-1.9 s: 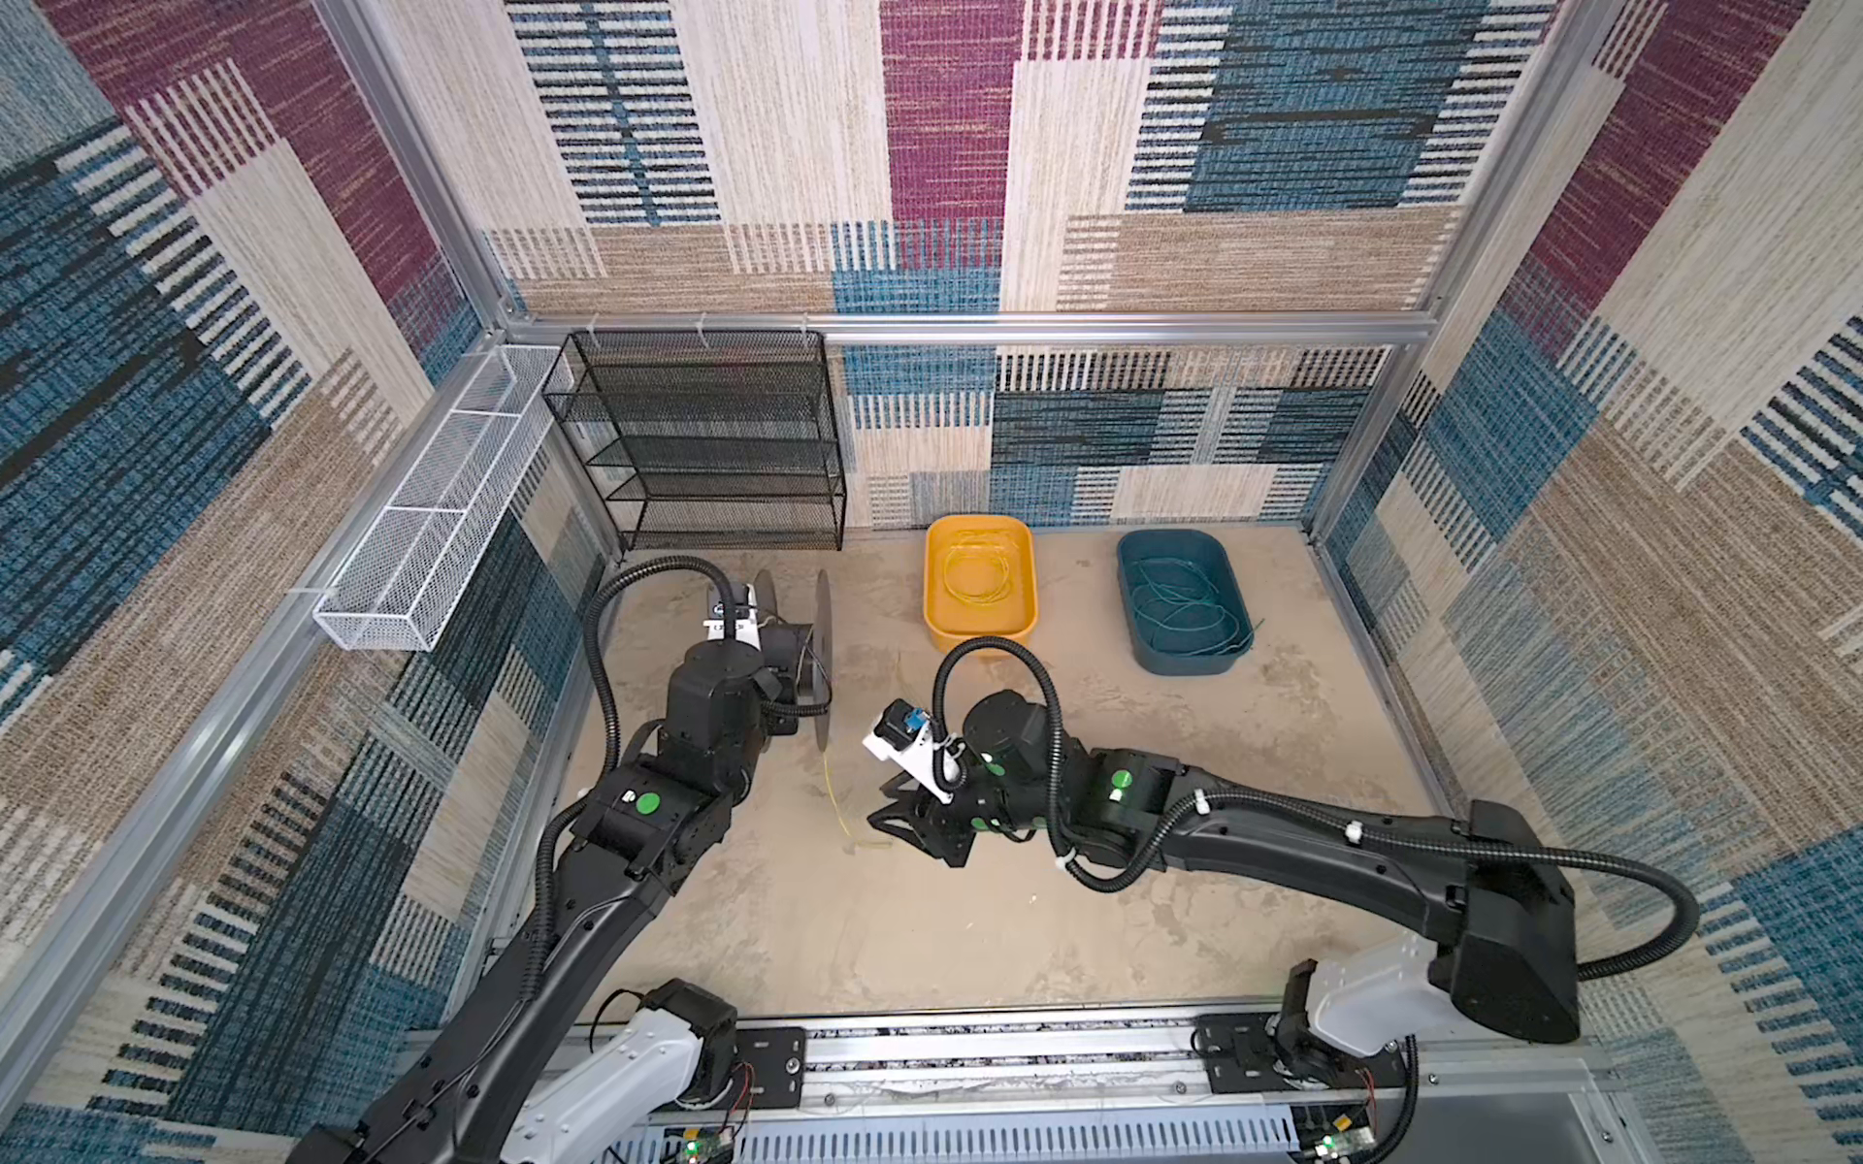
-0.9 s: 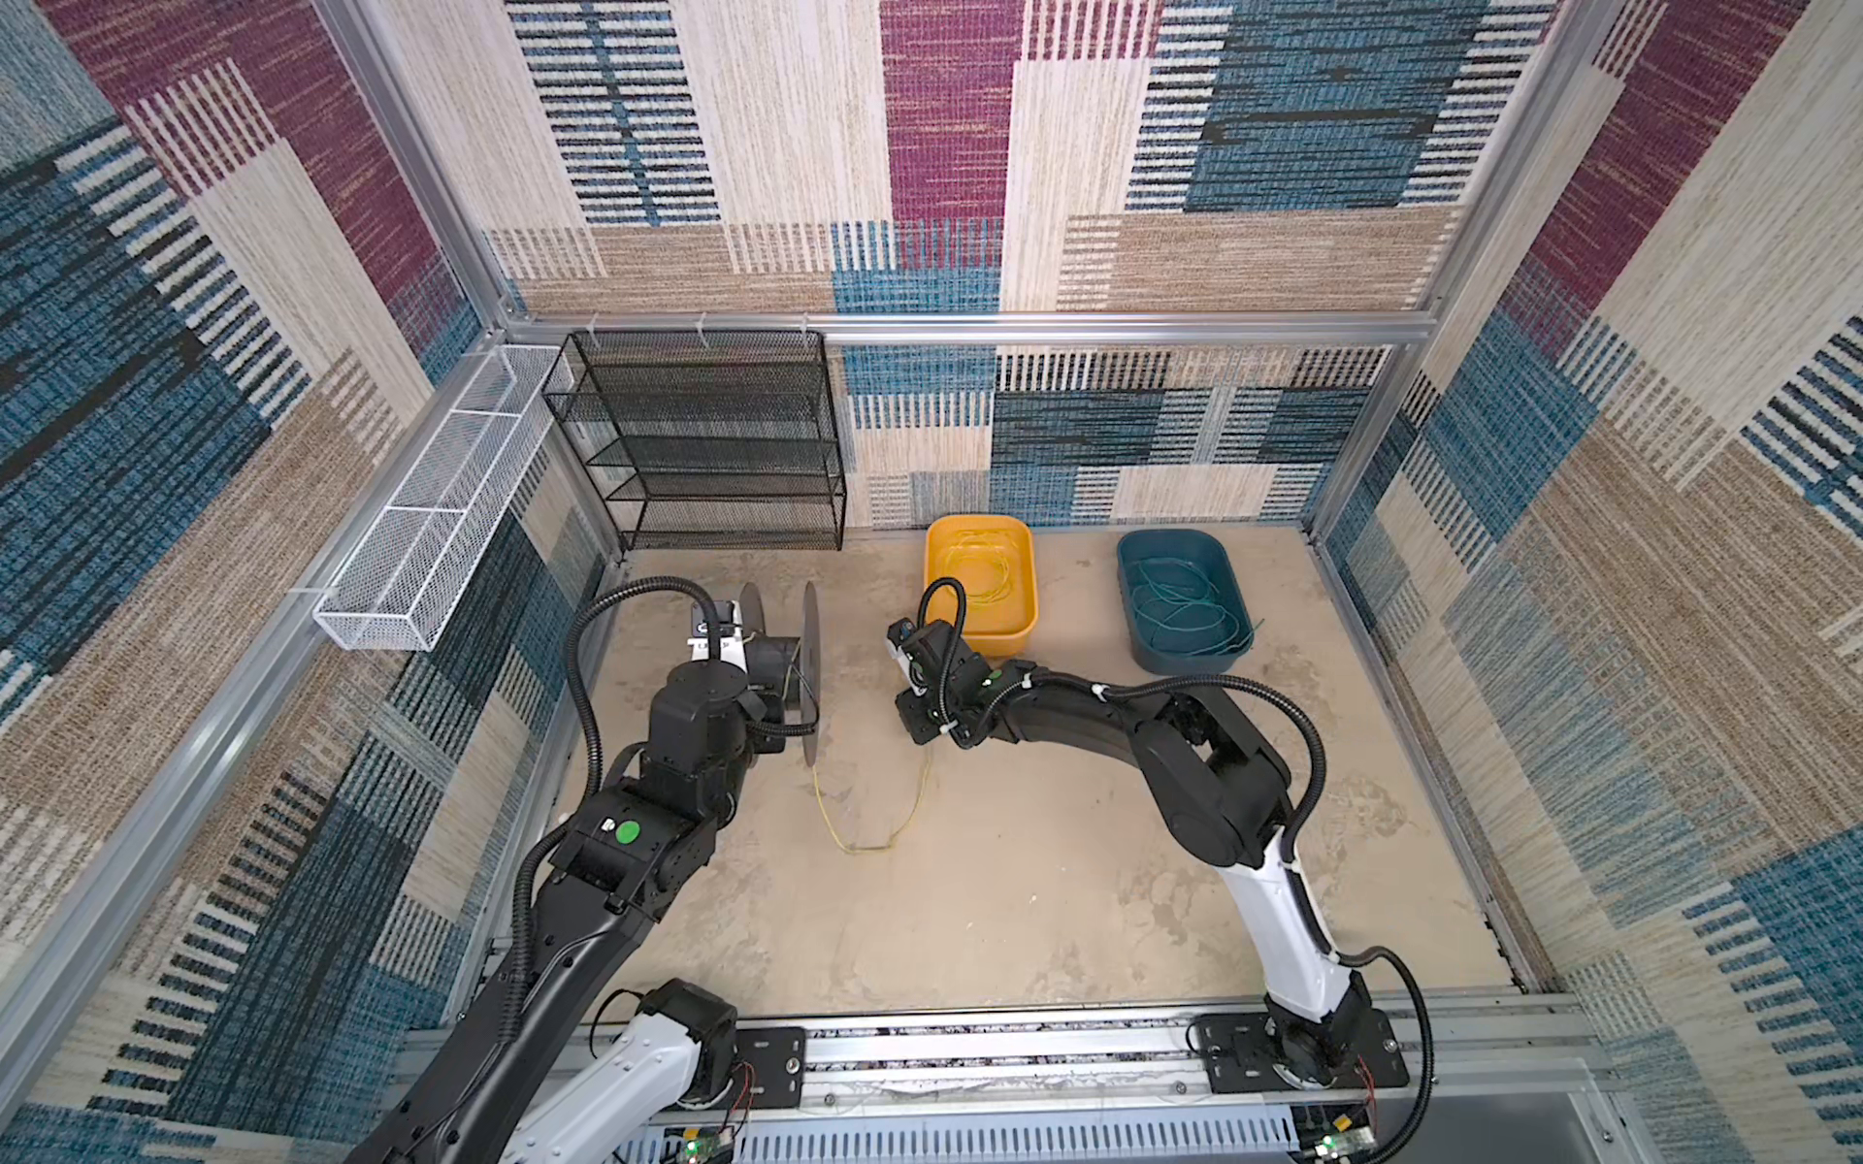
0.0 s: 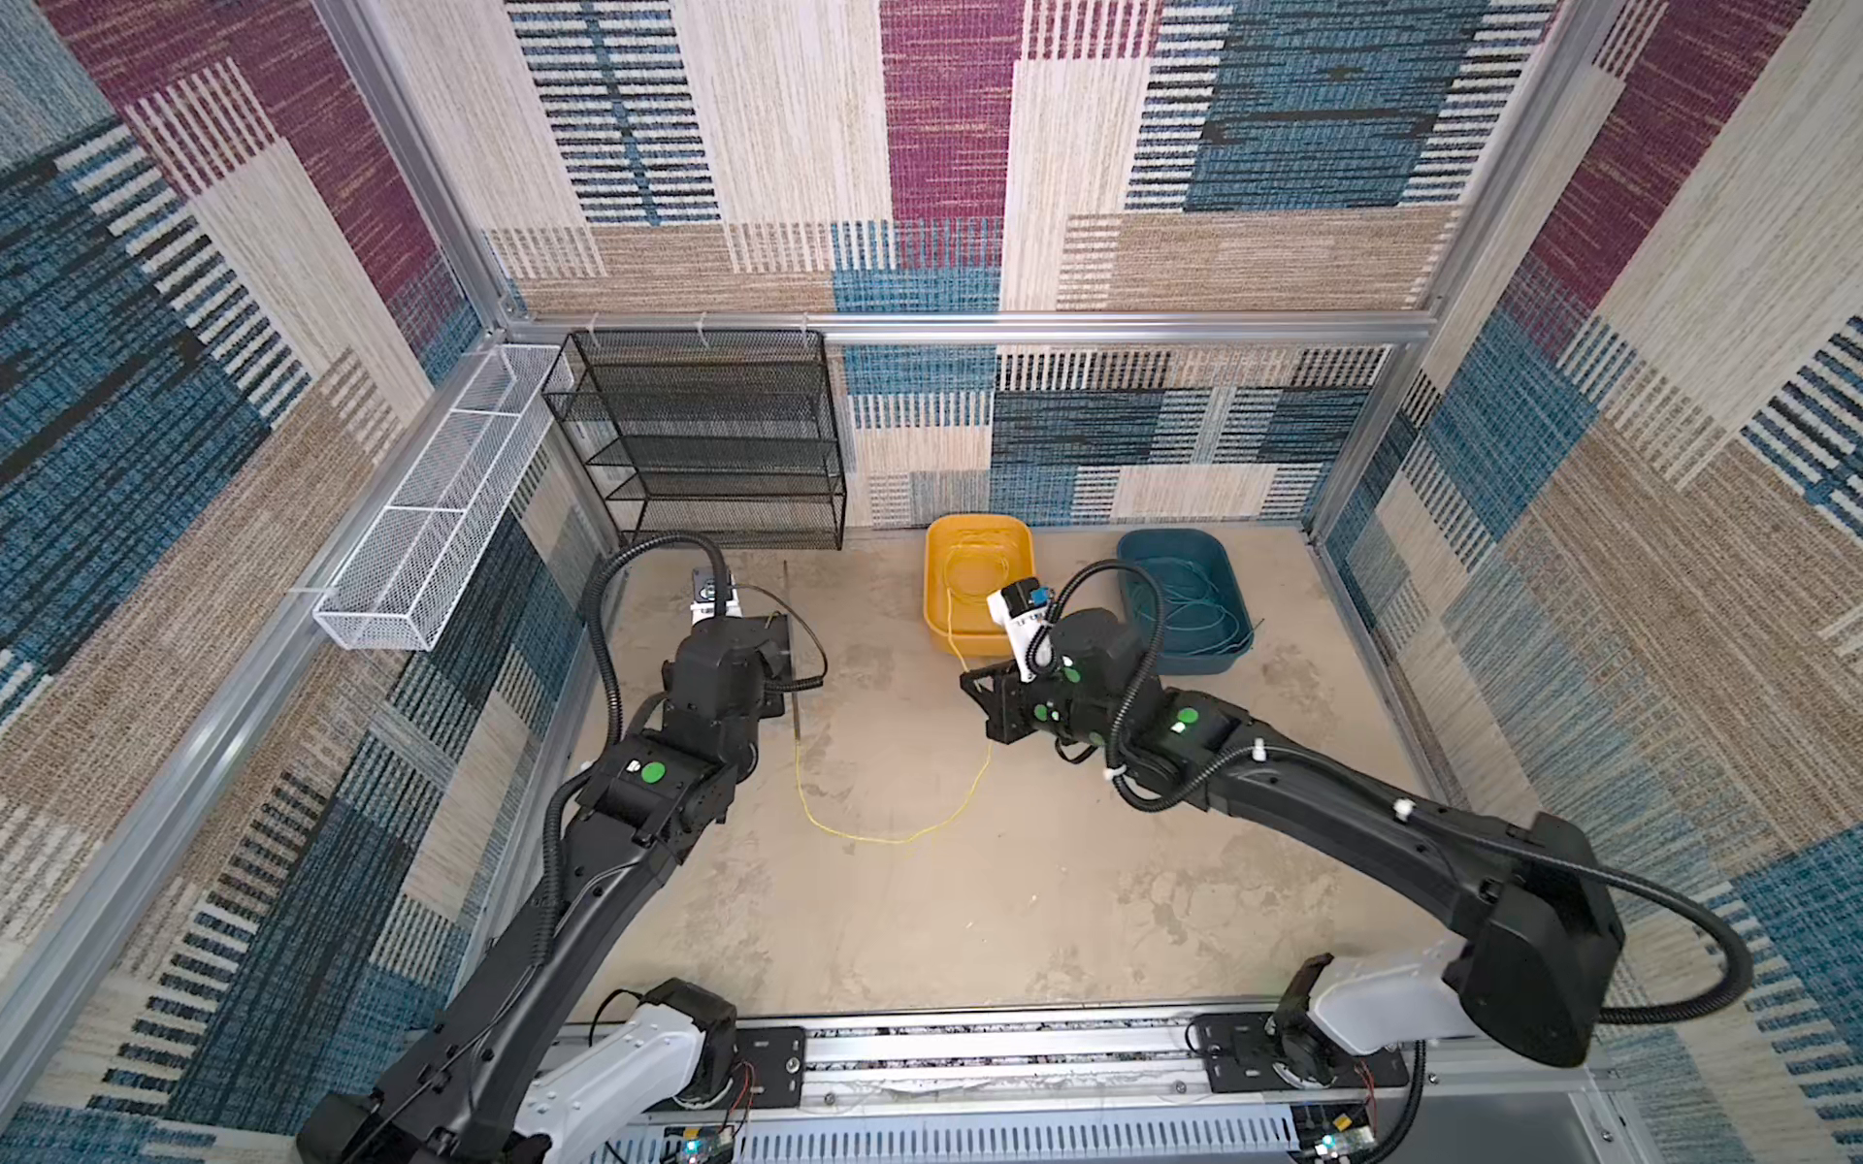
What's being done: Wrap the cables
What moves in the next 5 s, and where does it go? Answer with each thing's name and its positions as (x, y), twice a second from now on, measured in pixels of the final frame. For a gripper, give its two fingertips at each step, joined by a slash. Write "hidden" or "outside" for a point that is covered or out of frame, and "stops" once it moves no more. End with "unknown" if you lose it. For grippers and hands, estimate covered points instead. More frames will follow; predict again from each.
dark grey spool: (768, 655) (783, 678) (814, 734) (840, 766) (866, 749) (875, 736) (884, 733) (912, 644) (922, 583) (884, 560) (864, 587)
thin yellow cable: (926, 812) (969, 687) (969, 623) (965, 593) (970, 580) (976, 609) (983, 636) (989, 591) (984, 601) (950, 634) (939, 689)
robot's left gripper: (725, 644)/(729, 644) (743, 652)/(746, 652) (773, 712)/(777, 712) (798, 749)/(802, 750) (820, 736)/(824, 737) (819, 727)/(822, 728) (826, 712)/(830, 713) (850, 627)/(853, 628) (859, 569)/(863, 569) (830, 558)/(833, 558) (820, 589)/(824, 588)
robot's right gripper: (962, 681)/(964, 680) (1010, 541)/(1013, 540) (1002, 458)/(1005, 457) (1001, 404)/(1004, 404) (1048, 396)/(1050, 396) (1077, 481)/(1079, 482) (1117, 540)/(1118, 541) (1134, 599)/(1135, 601) (1068, 680)/(1069, 682) (1013, 704)/(1015, 706) (990, 678)/(993, 678)

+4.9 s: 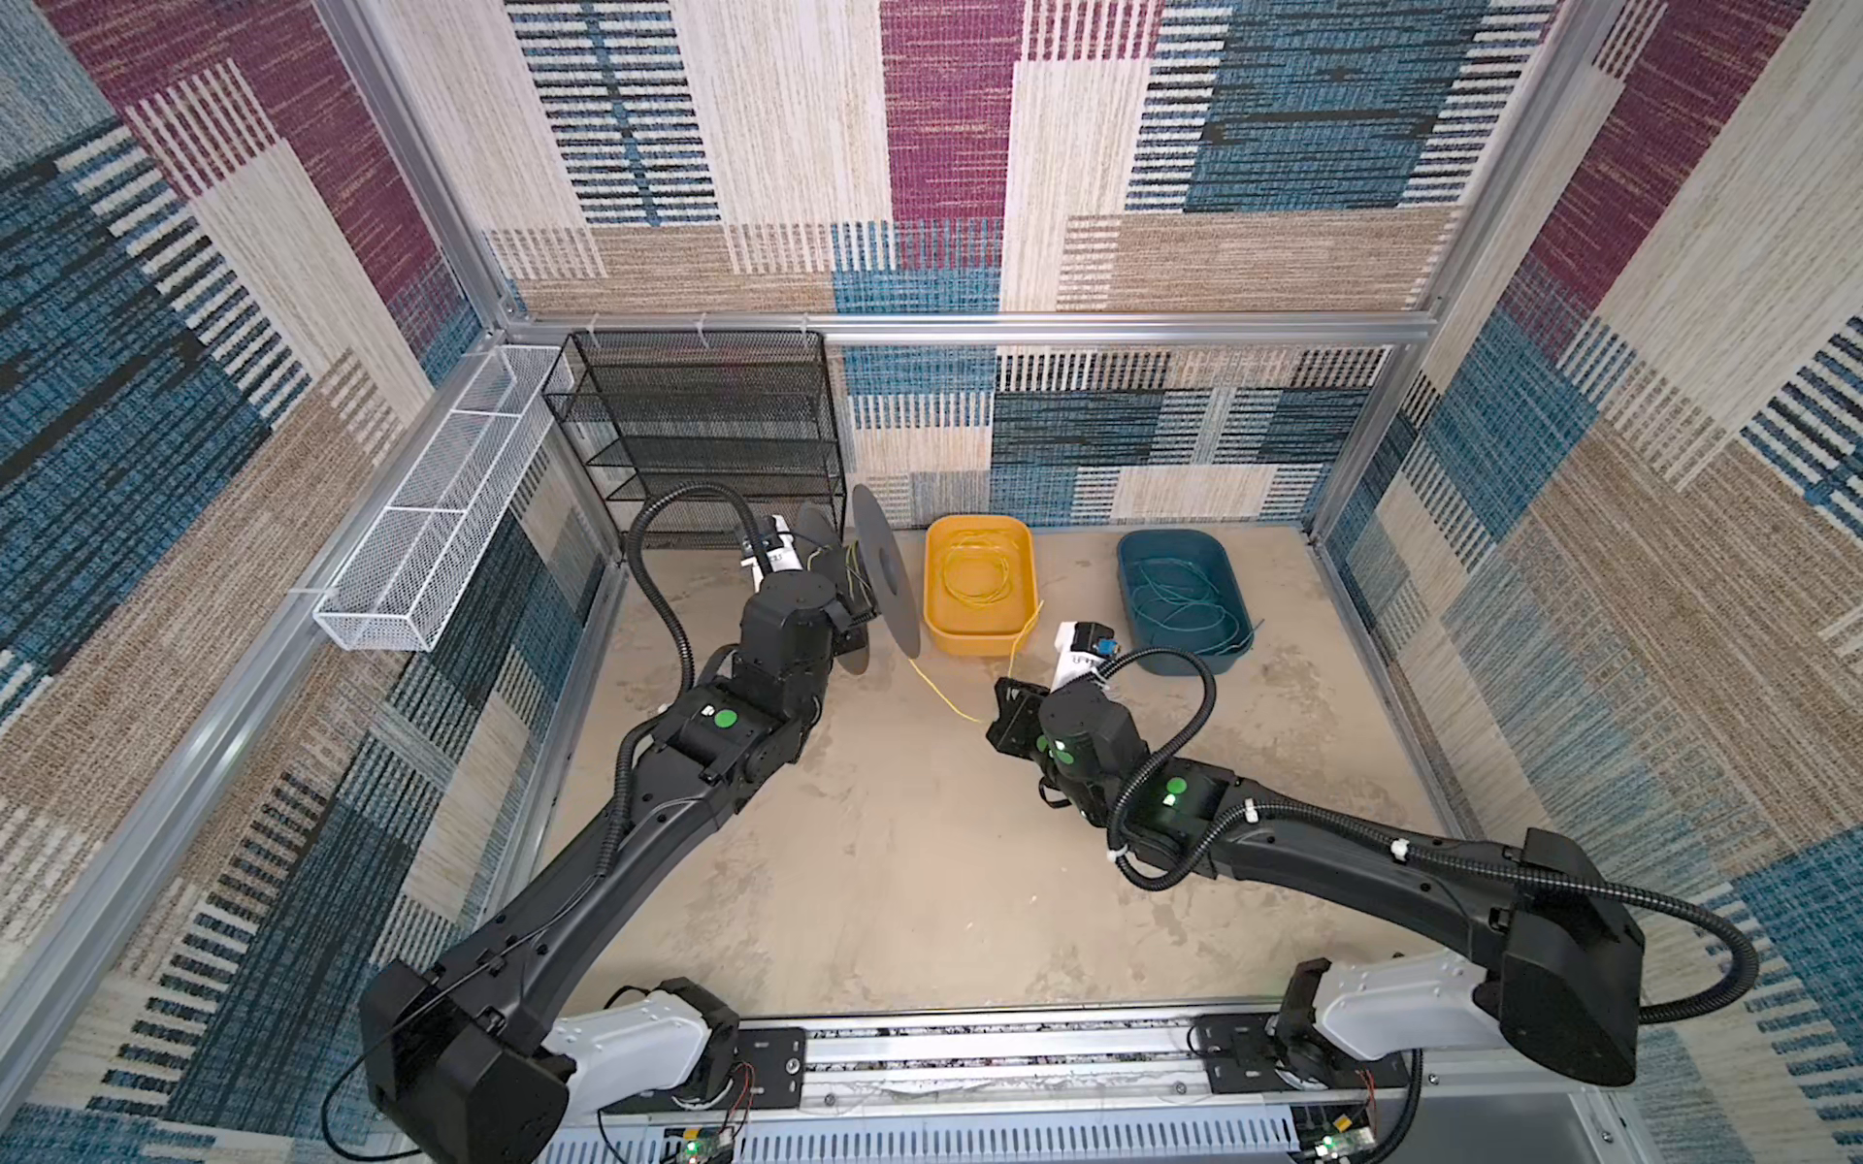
dark grey spool: (862, 576) (882, 658) (908, 710) (917, 727) (924, 720) (931, 698) (943, 701) (952, 710) (960, 710) (961, 728) (955, 733)
thin yellow cable: (940, 690) (934, 687) (931, 666) (940, 671) (945, 664) (955, 652) (964, 666) (975, 672) (983, 680) (982, 701) (970, 718)
robot's left gripper: (817, 581)/(821, 580) (841, 647)/(845, 647) (867, 693)/(871, 693) (880, 715)/(884, 716) (881, 717)/(885, 718) (887, 722)/(891, 724) (897, 728)/(900, 730) (905, 731)/(908, 733) (904, 722)/(907, 725) (904, 754)/(906, 756) (916, 718)/(918, 720)
robot's right gripper: (998, 684)/(1000, 685) (958, 634)/(961, 634) (946, 589)/(949, 589) (951, 594)/(953, 594) (951, 581)/(954, 581) (975, 579)/(977, 580) (992, 598)/(994, 599) (1005, 616)/(1006, 617) (1014, 628)/(1015, 629) (1032, 615)/(1037, 617) (1055, 633)/(1062, 634)

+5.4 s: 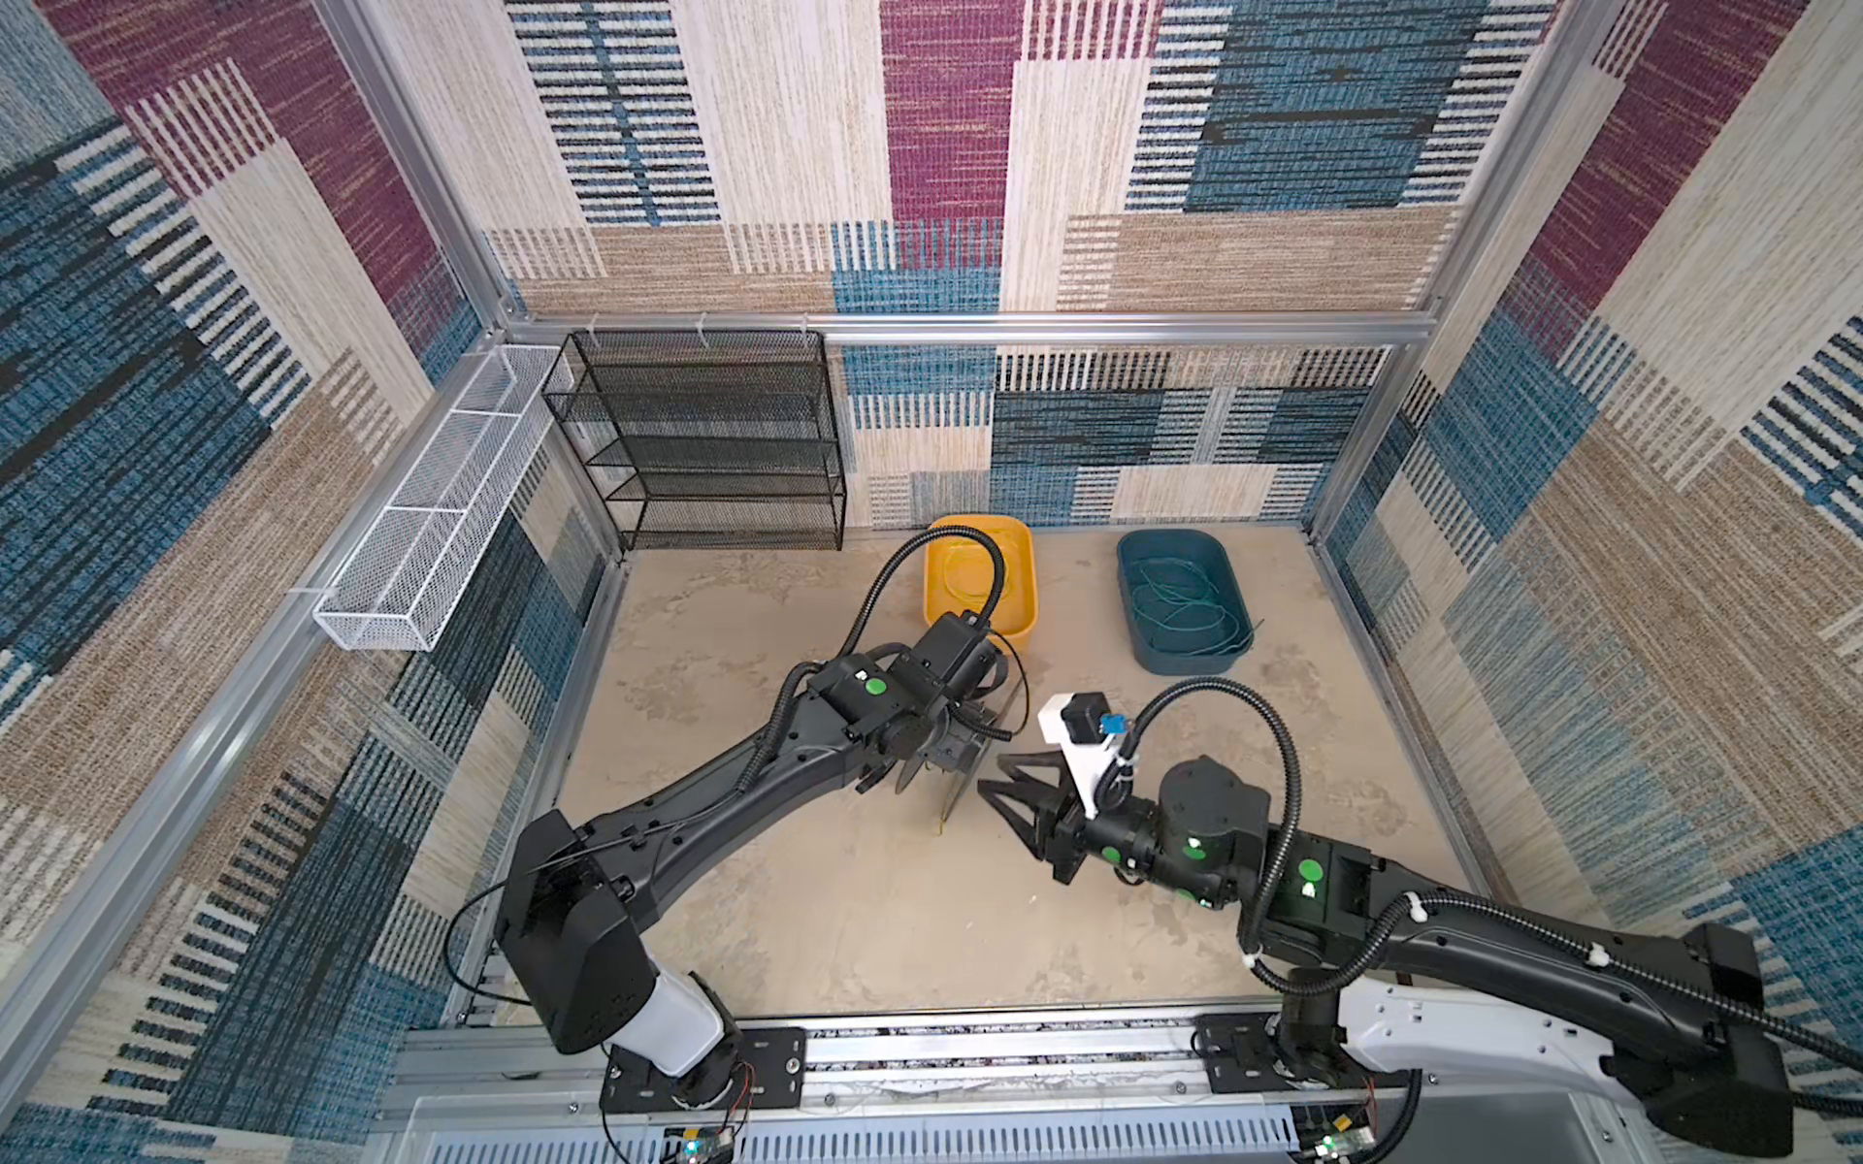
thin yellow cable: (952, 748) (948, 753) (942, 758) (934, 762) (942, 756) (965, 728) (972, 699) (969, 690) (959, 686) stops
robot's left gripper: (934, 713)/(937, 715) (938, 710)/(941, 712) (934, 711)/(937, 712) (931, 714)/(934, 715) (918, 723)/(921, 724) (899, 734)/(902, 736) (898, 735)/(901, 737) (884, 744)/(887, 745) (871, 742)/(875, 744) (857, 751)/(860, 752) (861, 756)/(864, 757)
robot's right gripper: (979, 784)/(998, 762) (921, 864)/(949, 820) (898, 851)/(930, 807) (895, 826)/(899, 821) (934, 800)/(936, 797) (1049, 646)/(1051, 645) (1072, 556)/(1074, 556) (1064, 572)/(1066, 572) (1049, 554)/(1051, 554) (1029, 557)/(1031, 557) (1029, 568)/(1031, 569)

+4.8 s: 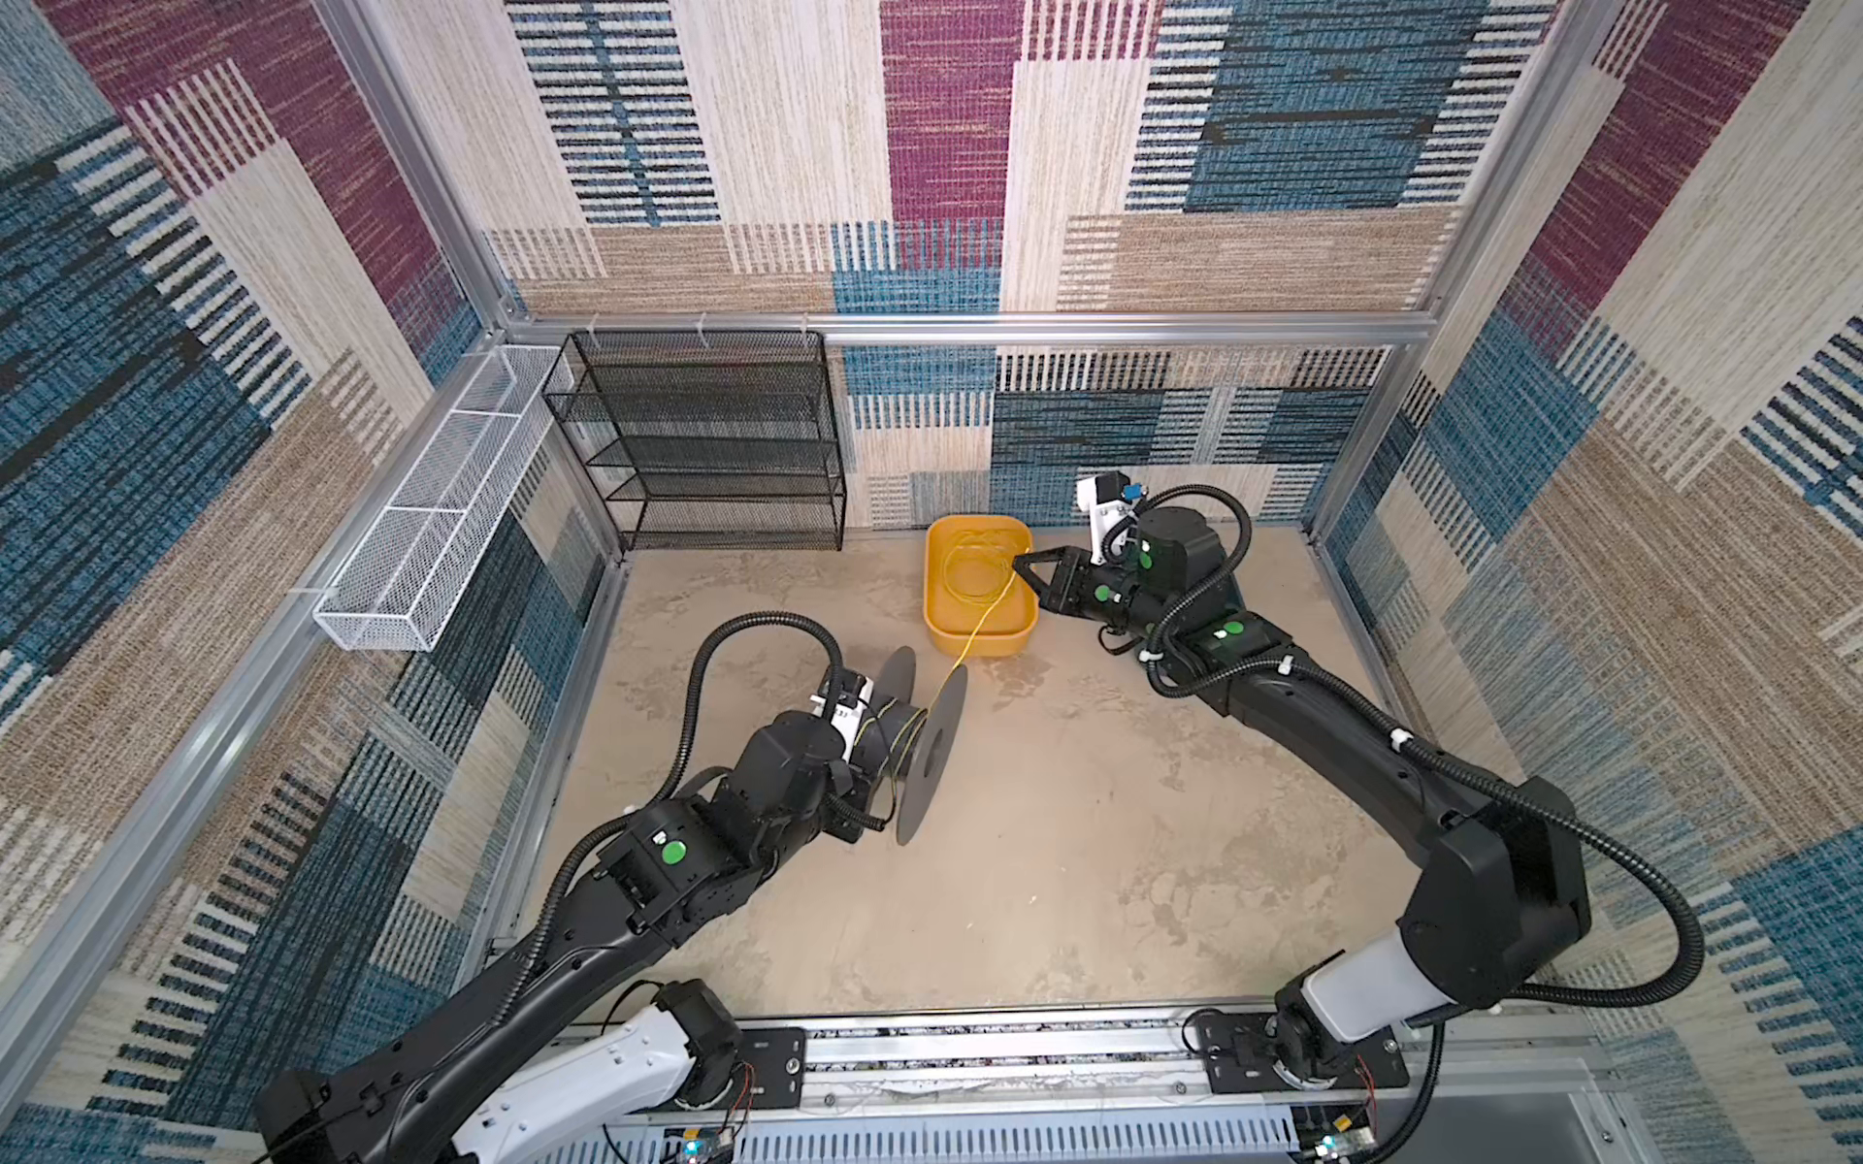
dark grey spool: (908, 742) (931, 739) (935, 730) (942, 721) (973, 666) (977, 622) (959, 611) (939, 614) (926, 627) (920, 645) (924, 665)
thin yellow cable: (943, 690) (958, 701) (955, 701) (953, 701) (973, 655) (977, 619) (959, 614) (939, 616) (926, 630) (921, 646) (927, 669)
robot's left gripper: (856, 755)/(859, 756) (880, 749)/(883, 750) (877, 739)/(880, 741) (889, 714)/(892, 715) (920, 658)/(923, 660) (924, 612)/(927, 612) (909, 596)/(912, 596) (897, 590)/(900, 589) (880, 596)/(884, 596) (874, 619)/(877, 618) (877, 631)/(880, 630)
robot's right gripper: (1020, 559)/(1021, 559) (1053, 572)/(1054, 573) (1045, 597)/(1046, 598) (1056, 627)/(1057, 628) (1054, 654)/(1054, 655) (1024, 680)/(1024, 681) (981, 690)/(981, 691) (949, 696)/(949, 698) (933, 705)/(933, 707) (946, 734)/(946, 735) (947, 749)/(949, 750)

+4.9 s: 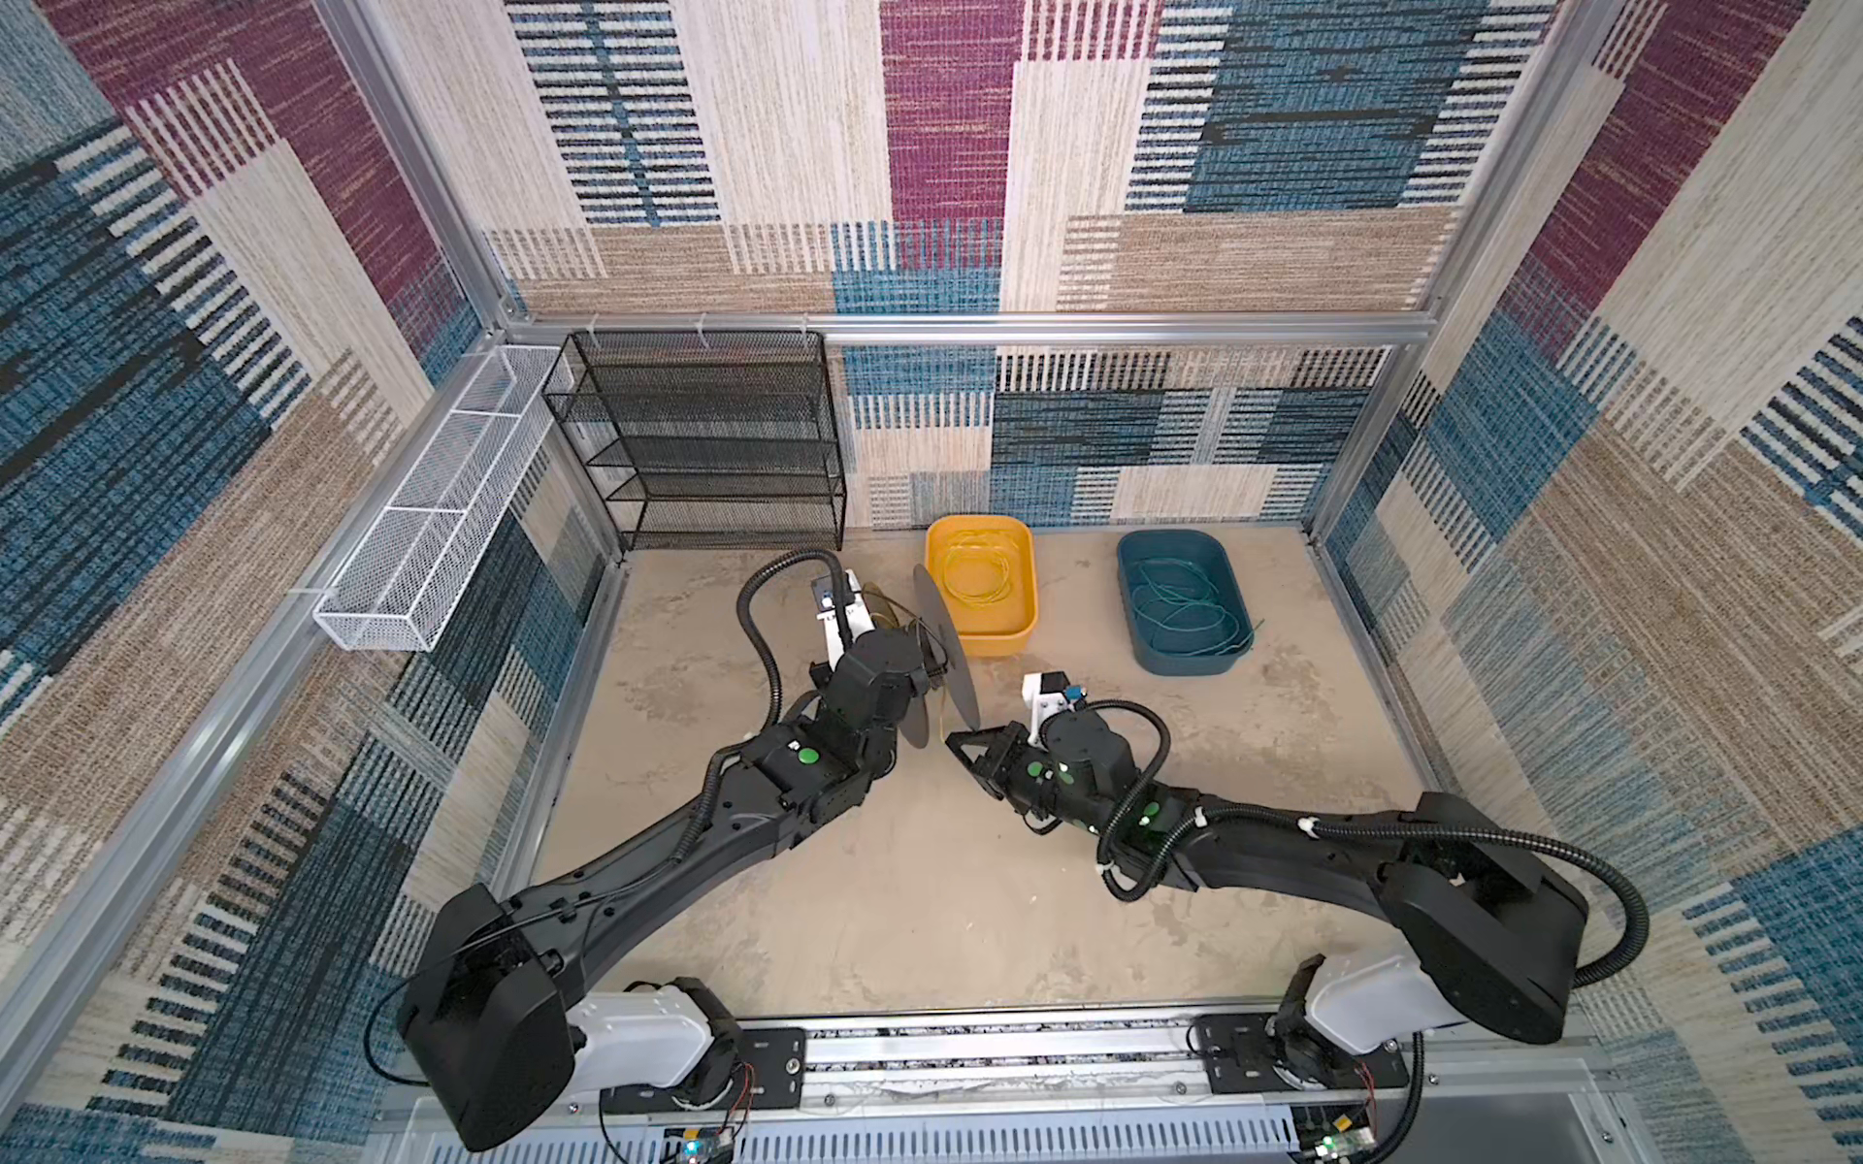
dark grey spool: (920, 658) (934, 687) (948, 707) (956, 718) (958, 725) (958, 727) (961, 727) (969, 727) (969, 725) (960, 725) (952, 730)
thin yellow cable: (923, 661) (939, 692) (952, 712) (958, 720) (958, 725) (958, 727) (961, 727) (969, 727) (969, 725) (960, 725) (952, 730)
robot's left gripper: (874, 626)/(877, 625) (886, 638)/(889, 638) (911, 645)/(913, 645) (925, 657)/(928, 657) (938, 668)/(941, 668) (945, 676)/(949, 676) (947, 676)/(950, 676) (957, 675)/(960, 675) (960, 674)/(963, 675) (943, 674)/(946, 675) (941, 673)/(944, 674)
robot's right gripper: (947, 741)/(948, 742) (945, 757)/(947, 757) (952, 752)/(954, 752) (954, 744)/(957, 743) (958, 745)/(960, 744) (962, 745)/(964, 744) (968, 736)/(969, 735) (977, 737)/(979, 736) (979, 738)/(983, 737) (979, 739)/(1000, 731) (1037, 696)/(1075, 688)

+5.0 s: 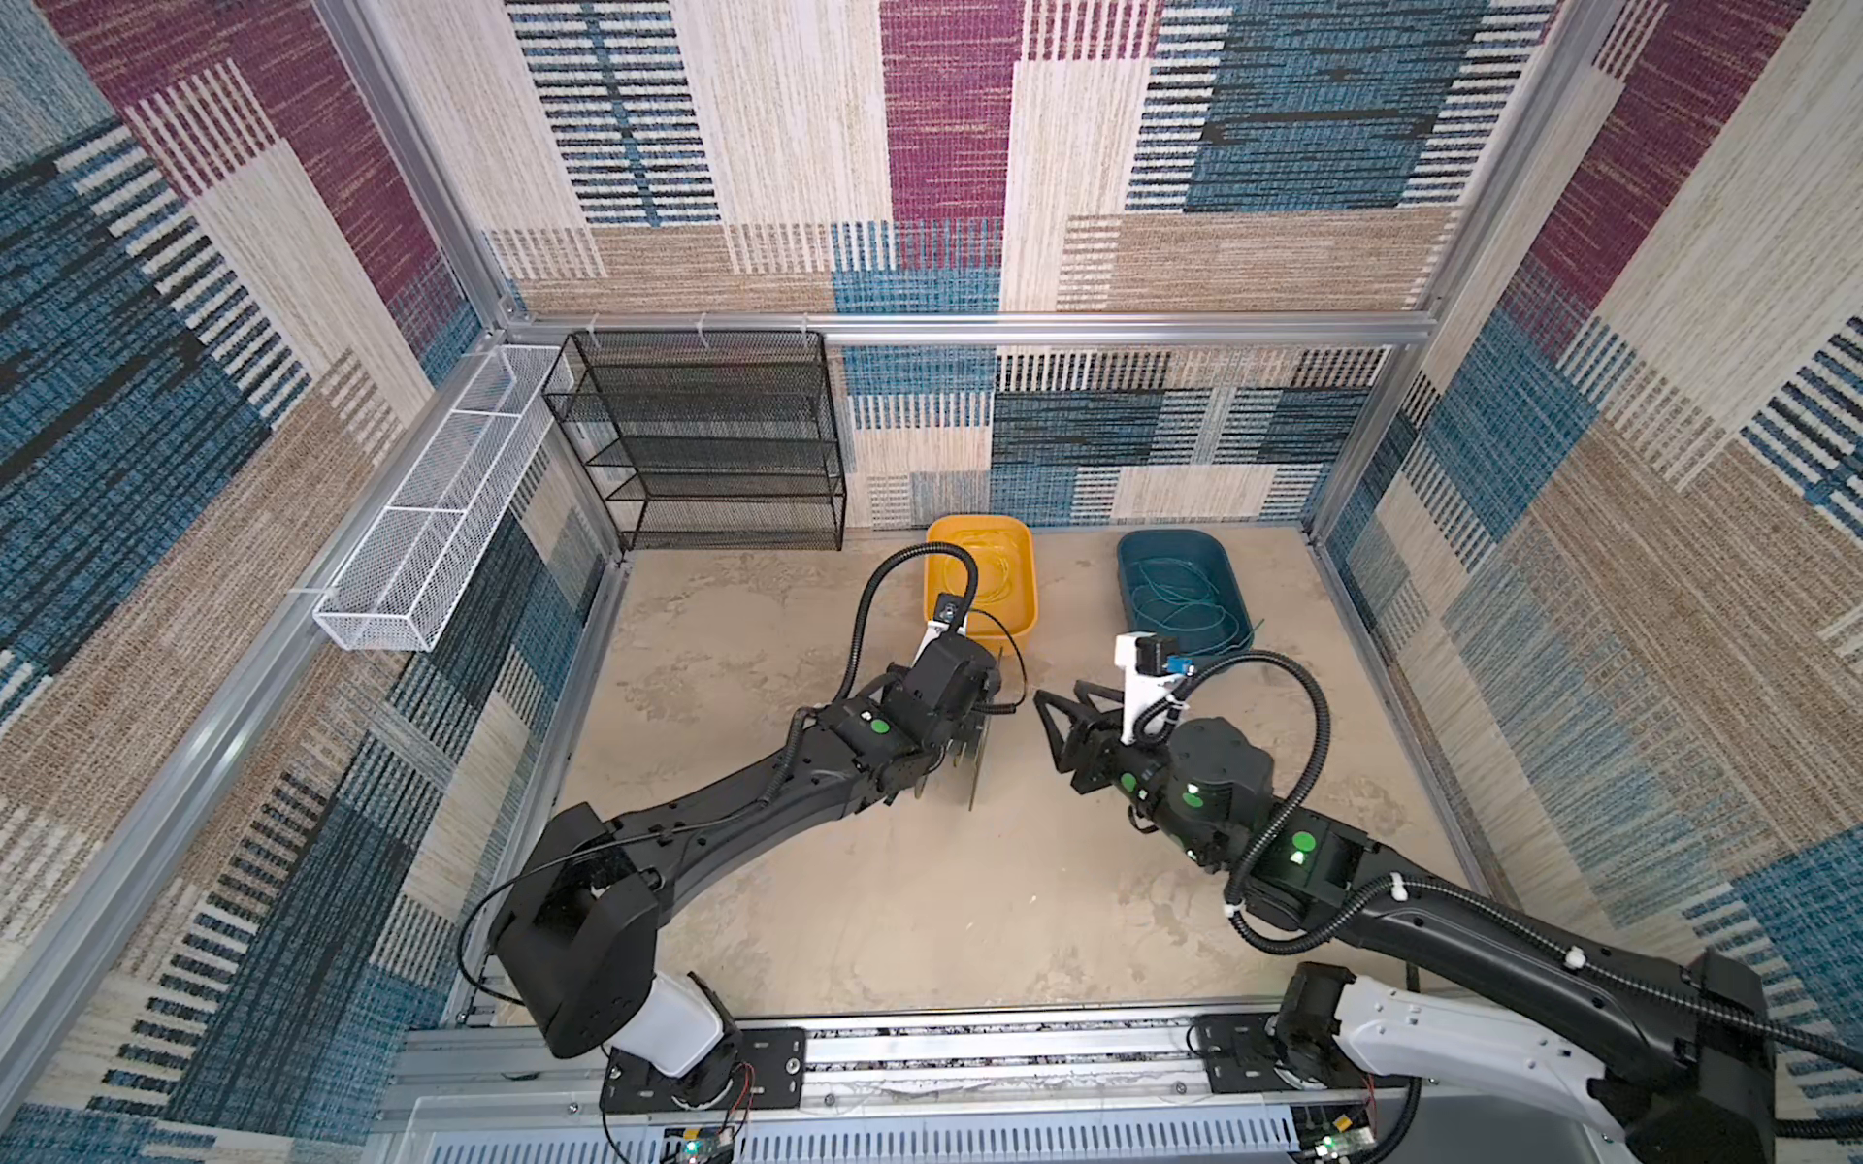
dark grey spool: (952, 730) (960, 741) (995, 755) (1010, 783) stops
robot's left gripper: (941, 673)/(944, 674) (953, 702)/(955, 704) (1057, 758)/(1057, 760) (1058, 794)/(1057, 824) (1037, 828)/(1042, 909) (985, 798)/(1018, 891) (817, 765)/(893, 822) (673, 733)/(759, 728) (676, 729)/(750, 716) (710, 702)/(783, 704) (713, 696)/(784, 699)
robot's right gripper: (1037, 696)/(1075, 688) (1121, 706)/(1174, 703) (1158, 696)/(1216, 706) (1144, 691)/(1205, 700) (1124, 676)/(1190, 680) (1118, 625)/(1197, 627) (1119, 671)/(1202, 654) (1159, 671)/(1240, 659) (1170, 719)/(1246, 703) (1198, 670)/(1274, 667) (1194, 677)/(1268, 674)

